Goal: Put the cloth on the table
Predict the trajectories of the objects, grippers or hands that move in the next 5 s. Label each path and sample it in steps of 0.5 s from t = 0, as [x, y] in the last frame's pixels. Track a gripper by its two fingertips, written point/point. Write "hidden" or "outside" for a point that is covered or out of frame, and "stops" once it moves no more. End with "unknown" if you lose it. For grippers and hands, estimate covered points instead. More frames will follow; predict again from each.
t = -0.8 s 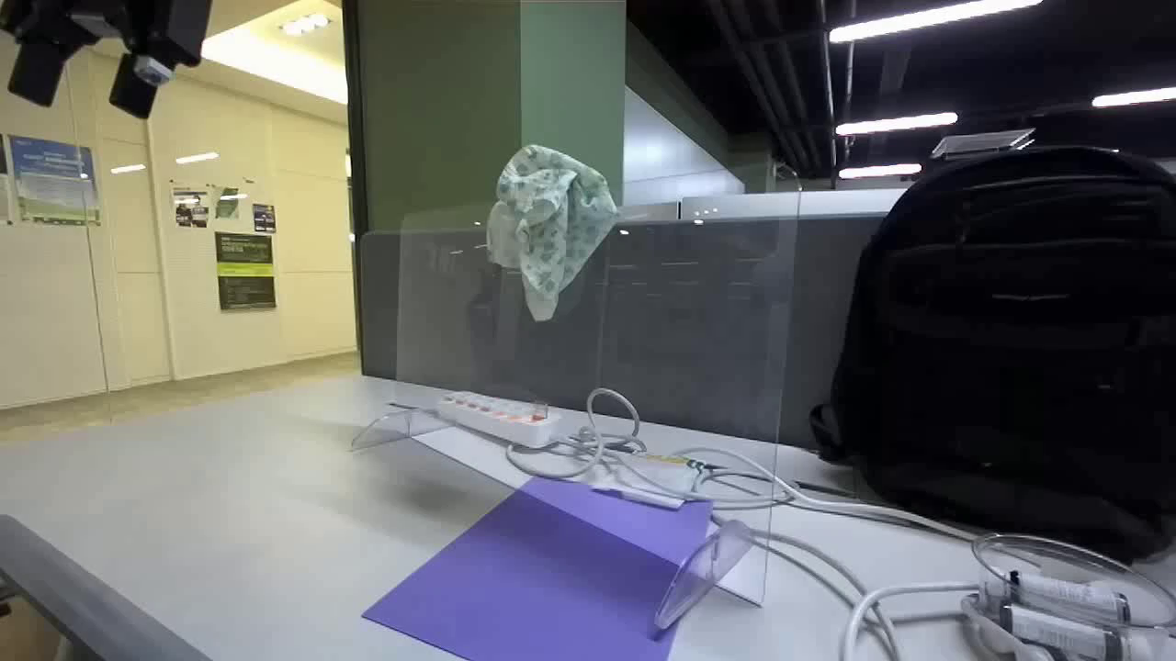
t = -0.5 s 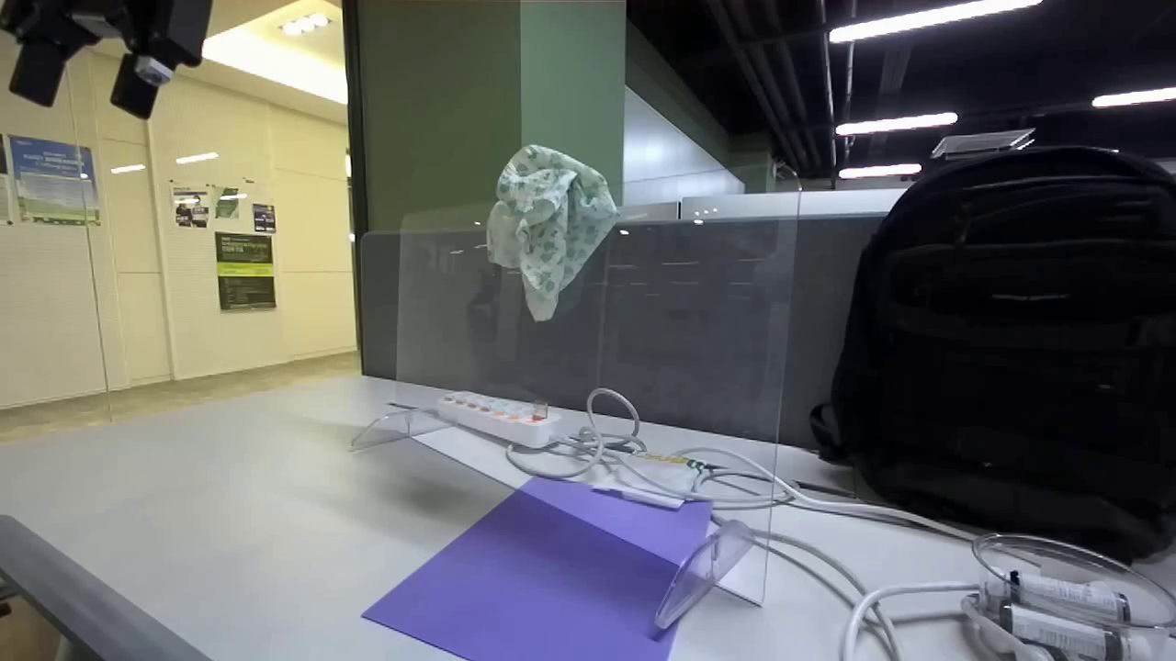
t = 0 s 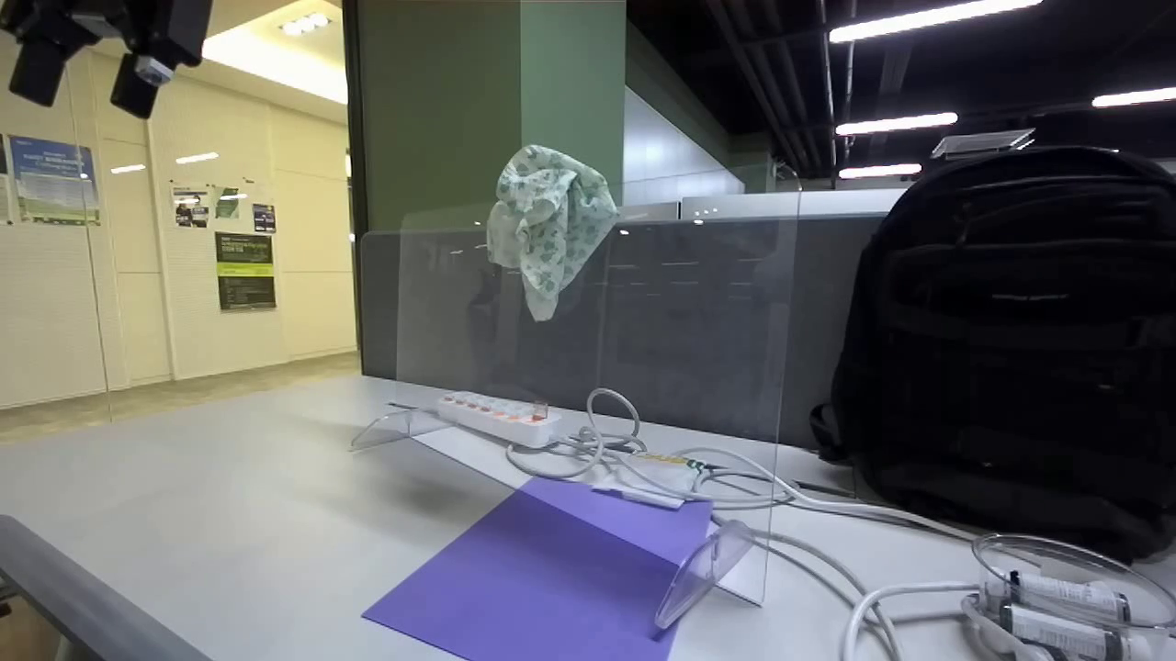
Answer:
green patterned cloth: [549, 220] [549, 220] [549, 220] [549, 220] [549, 220] [549, 220] [549, 220] [522, 240] [490, 264] [458, 287] [420, 375]
black robot gripper: [31, 99]/[130, 112] [133, 125]/[221, 129] [289, 153]/[367, 146] [410, 159]/[481, 141] [441, 163]/[508, 147] [456, 180]/[516, 171] [472, 185]/[520, 179] [450, 181]/[485, 177] [421, 175]/[444, 174] [393, 169]/[403, 171] [390, 218]/[400, 220]

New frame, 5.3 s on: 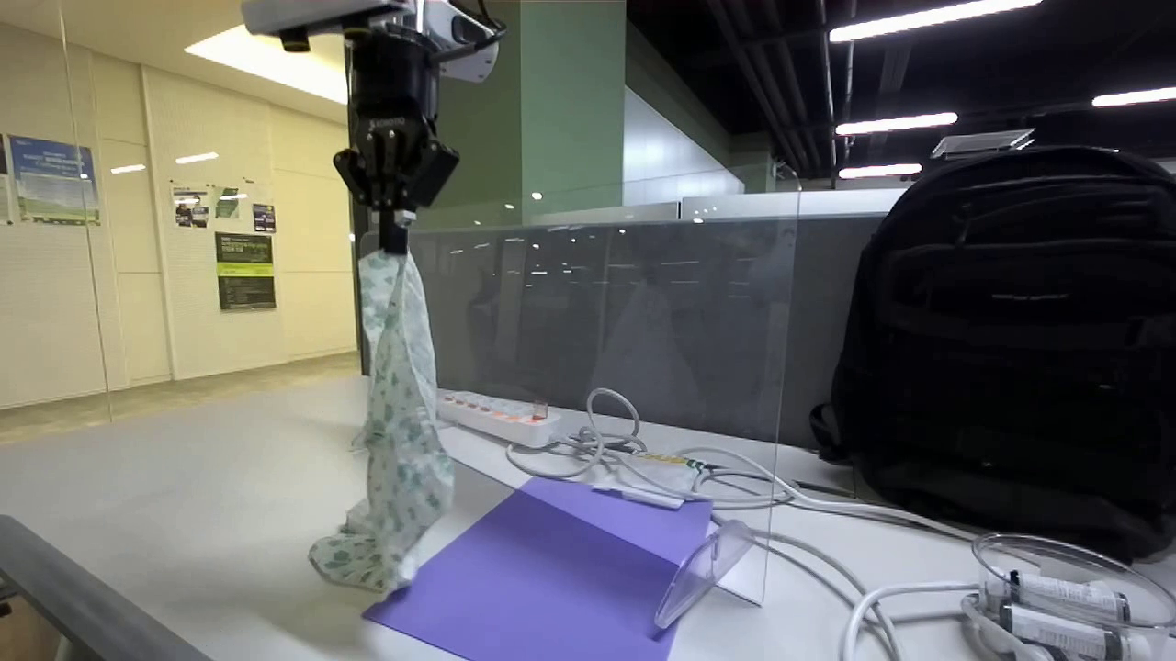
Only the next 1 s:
green patterned cloth: [395, 437] [421, 485] [434, 530]
black robot gripper: [389, 253]/[399, 255] [419, 322]/[426, 324] [427, 356]/[445, 356]

